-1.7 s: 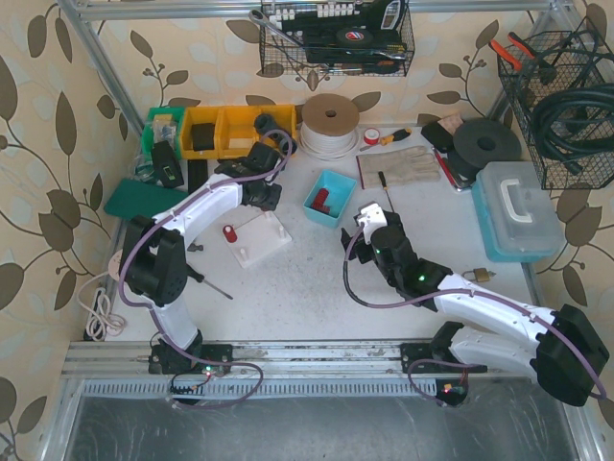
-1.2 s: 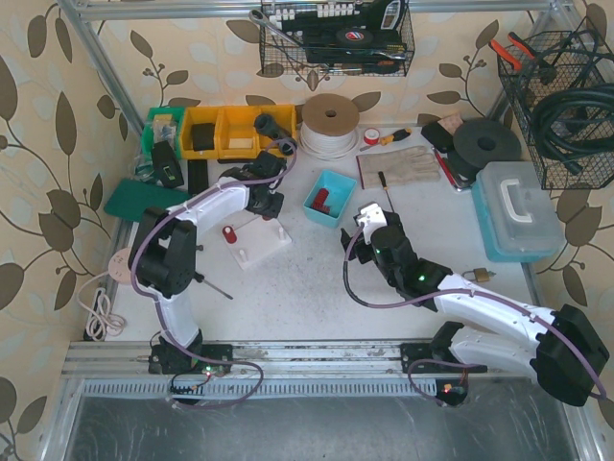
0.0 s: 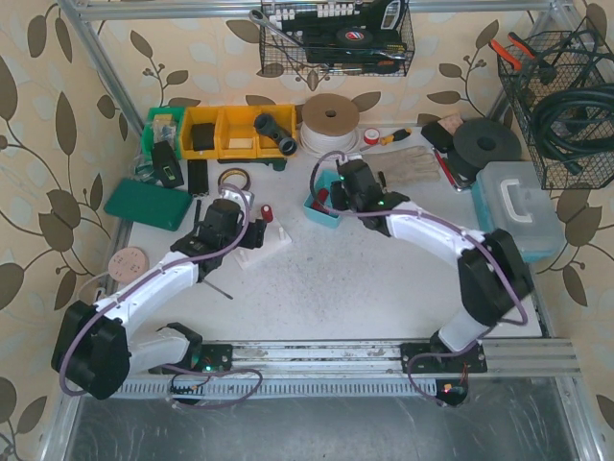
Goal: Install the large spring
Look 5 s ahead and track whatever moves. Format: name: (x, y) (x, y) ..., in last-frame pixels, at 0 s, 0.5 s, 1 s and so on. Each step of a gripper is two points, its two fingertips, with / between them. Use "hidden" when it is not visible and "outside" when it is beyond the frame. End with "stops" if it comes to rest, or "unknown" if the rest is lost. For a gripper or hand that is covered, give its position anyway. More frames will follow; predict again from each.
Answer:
red spring: (319, 198) hidden hidden hidden (319, 198) (319, 198) hidden (318, 201) (315, 222) (307, 227) (302, 229)
robot's left gripper: (238, 218)/(265, 224) (235, 212)/(263, 218) (233, 211)/(261, 217) (232, 210)/(260, 216) (232, 209)/(260, 215) (230, 209)/(259, 215) (228, 208)/(258, 214) (238, 209)/(269, 215) (281, 203)/(297, 211) (296, 220)/(308, 228) (301, 225)/(310, 231)
robot's right gripper: (333, 188)/(348, 185) (321, 188)/(334, 188) (318, 193)/(334, 196) (326, 193)/(335, 194) (326, 190)/(335, 192) (325, 184)/(333, 185) (321, 168)/(329, 168) (315, 199)/(323, 193) (310, 230)/(316, 220) (304, 234)/(310, 224) (301, 236)/(307, 226)

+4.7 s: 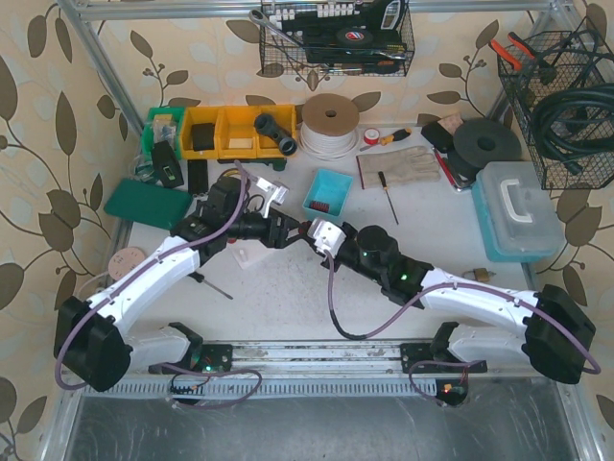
red spring: (304, 229) (301, 229) (293, 228) (273, 225) hidden hidden hidden hidden hidden hidden (240, 260)
robot's left gripper: (298, 224)/(309, 231) (305, 226)/(310, 229) (301, 228)/(306, 231) (266, 219)/(274, 222) (234, 225)/(245, 227) (238, 235)/(248, 237) (237, 240)/(247, 242) (237, 240)/(247, 242) (237, 240)/(247, 243) (235, 244)/(245, 246) (235, 253)/(245, 255)
robot's right gripper: (303, 235)/(308, 225) (301, 235)/(306, 225) (299, 241)/(314, 216) (314, 227)/(346, 199) (349, 218)/(385, 204) stops

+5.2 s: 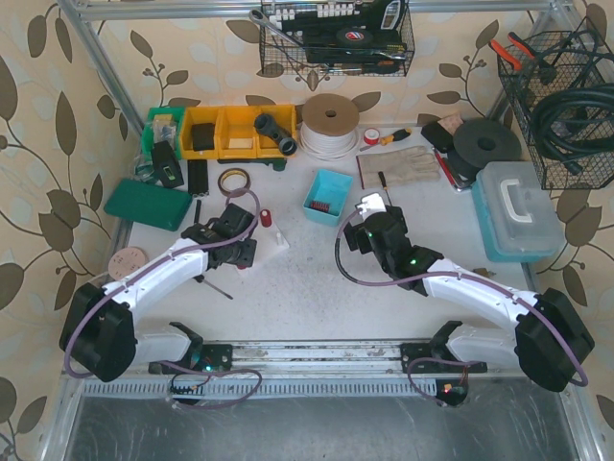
robot's left gripper: (229, 249)/(251, 253) (229, 216)/(255, 221) (231, 218)/(258, 223) (228, 216)/(257, 222) (230, 216)/(259, 223) (234, 217)/(265, 218) (217, 215)/(250, 207) (227, 203)/(265, 200) (225, 202)/(263, 205) (225, 201)/(264, 205) (228, 207)/(266, 206)
robot's right gripper: (349, 223)/(384, 209) (332, 191)/(353, 182) (332, 199)/(345, 190) (337, 195)/(349, 188) (325, 184)/(337, 175) (328, 189)/(339, 179) (322, 184)/(332, 175) (326, 206)/(336, 197) (321, 212)/(332, 203) (327, 207)/(333, 202) (327, 196)/(333, 190)

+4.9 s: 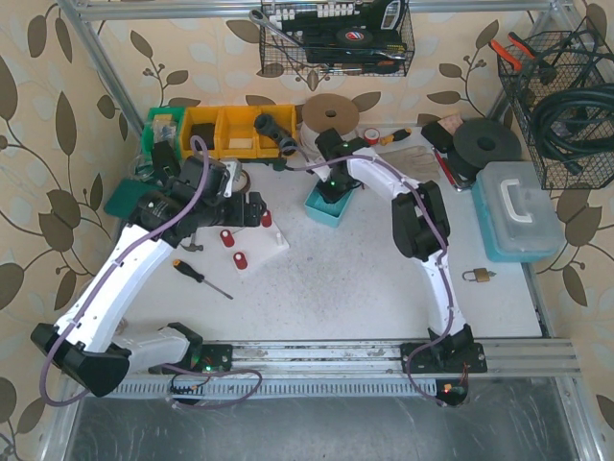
red spring: hidden hidden (313, 186) (292, 192) (289, 194) (289, 196) (287, 207) (284, 221) hidden hidden hidden
robot's left gripper: (227, 207)/(265, 208) (224, 190)/(261, 184) (261, 181)/(274, 176) (279, 190)/(292, 183) (280, 192)/(291, 186) (283, 194)/(291, 190) (279, 196)/(287, 192) (267, 212)/(278, 213) (271, 221)/(281, 224) (273, 222)/(283, 225) (273, 232)/(283, 234)
robot's right gripper: (327, 201)/(334, 195) (328, 181)/(335, 174) (310, 199)/(316, 191) (289, 201)/(294, 191) (288, 202)/(293, 191) (289, 203)/(294, 193) (296, 226)/(311, 197) (339, 226)/(373, 211) (364, 224)/(401, 217) (367, 222)/(404, 216) (371, 221)/(408, 215)

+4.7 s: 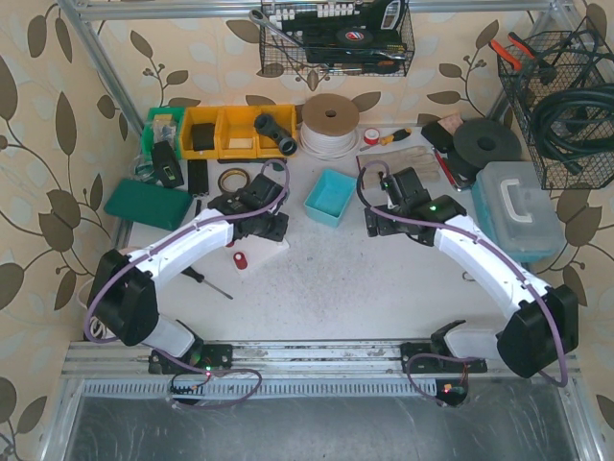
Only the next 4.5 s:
robot's left gripper: (273, 225)/(283, 228) (274, 235)/(284, 238) (269, 235)/(290, 241) (257, 204)/(286, 212) (217, 208)/(250, 217) (156, 211)/(189, 206) (166, 224)/(197, 220) (167, 230)/(197, 224) (168, 224)/(199, 218) (171, 221)/(202, 217)
robot's right gripper: (369, 221)/(405, 215) (372, 221)/(409, 215) (374, 221)/(411, 215) (381, 199)/(421, 193) (393, 176)/(435, 170) (415, 185)/(454, 180) (418, 198)/(455, 195) (411, 208)/(446, 205) stops

